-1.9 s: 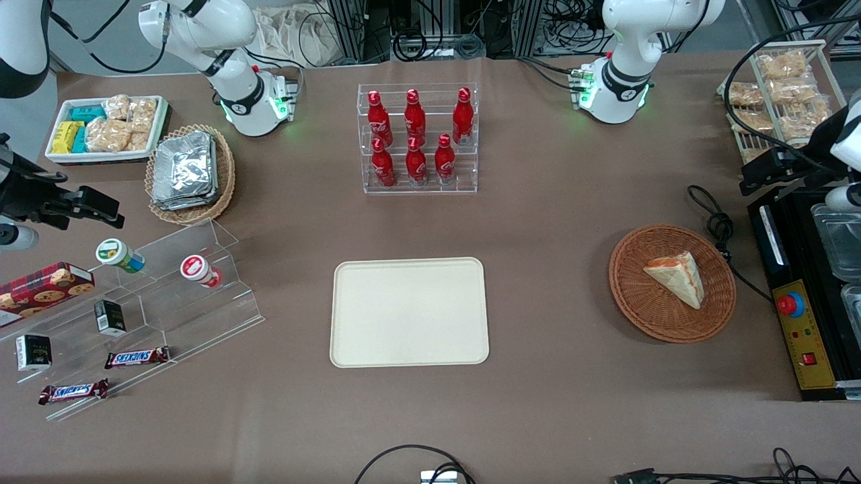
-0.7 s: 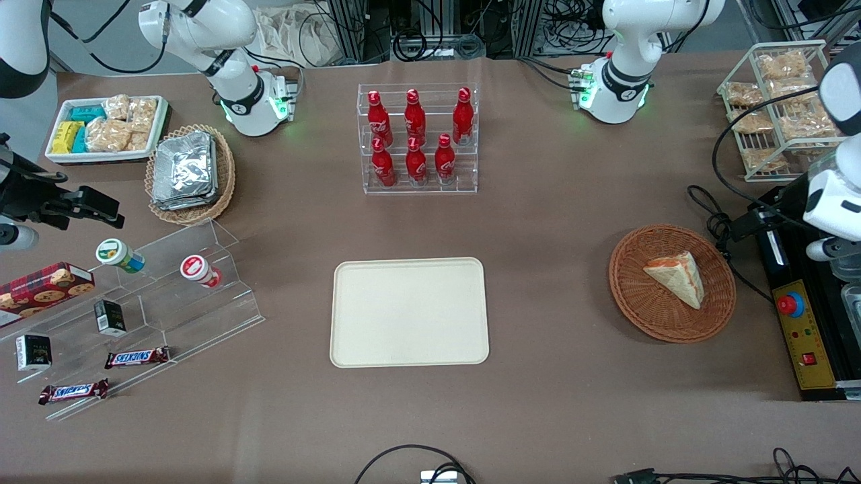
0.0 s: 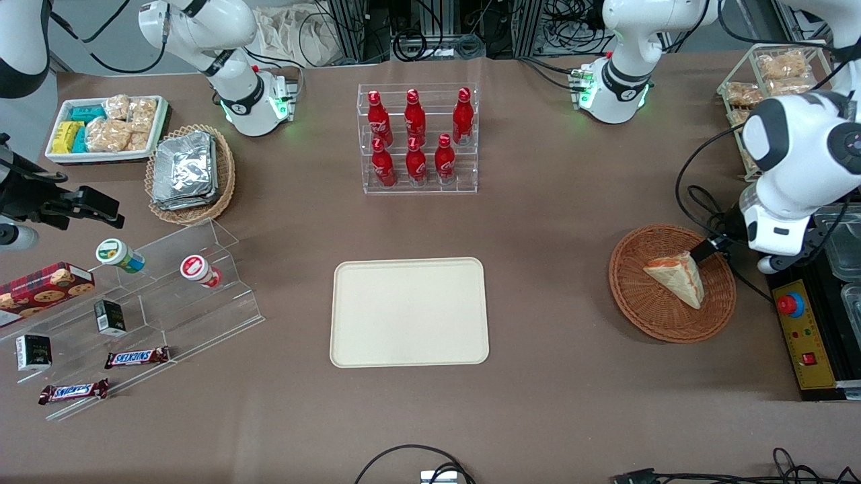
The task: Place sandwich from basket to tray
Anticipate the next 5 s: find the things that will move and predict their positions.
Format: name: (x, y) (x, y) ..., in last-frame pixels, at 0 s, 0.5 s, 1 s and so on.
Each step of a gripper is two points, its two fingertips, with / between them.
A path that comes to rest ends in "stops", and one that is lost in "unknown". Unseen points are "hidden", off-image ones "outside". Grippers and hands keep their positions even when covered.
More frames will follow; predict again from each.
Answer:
triangular sandwich: (678, 277) (678, 277) (678, 277) (678, 277) (677, 276) (676, 274) (675, 271) (653, 272) (620, 274) (565, 289) (510, 304)
gripper: (696, 257)/(727, 236) (688, 271)/(715, 248) (678, 279)/(701, 255) (671, 284)/(692, 260) (669, 284)/(687, 263) (672, 279)/(681, 269) (671, 269)/(683, 263) (661, 253)/(676, 253) (619, 255)/(636, 255) (555, 268)/(573, 268) (501, 285)/(519, 285)

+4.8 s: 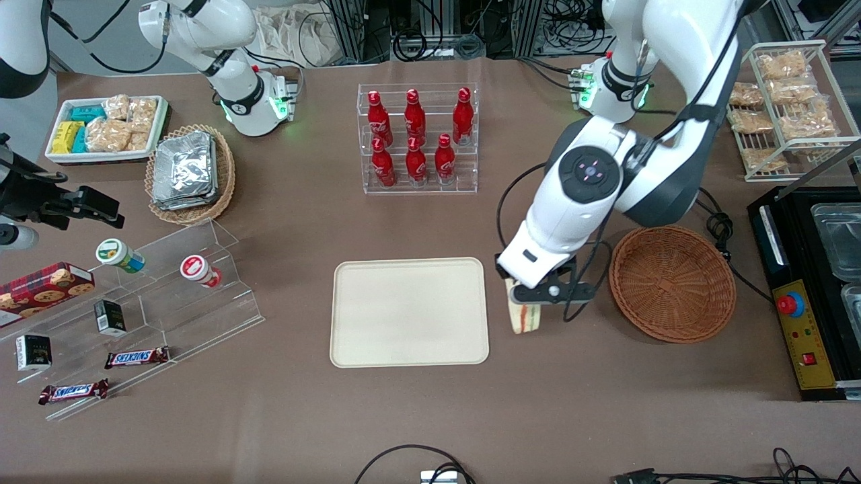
triangular sandwich: (523, 302) (483, 307) (462, 309) (457, 308) stops
gripper: (515, 281)/(533, 280) (473, 288)/(489, 289) (453, 295)/(468, 296) (449, 296)/(464, 297) (445, 293)/(463, 295) (436, 293)/(472, 295) (445, 292)/(483, 293) (487, 294)/(529, 284) (548, 299)/(593, 282) (626, 288)/(676, 270) (686, 271)/(739, 256)

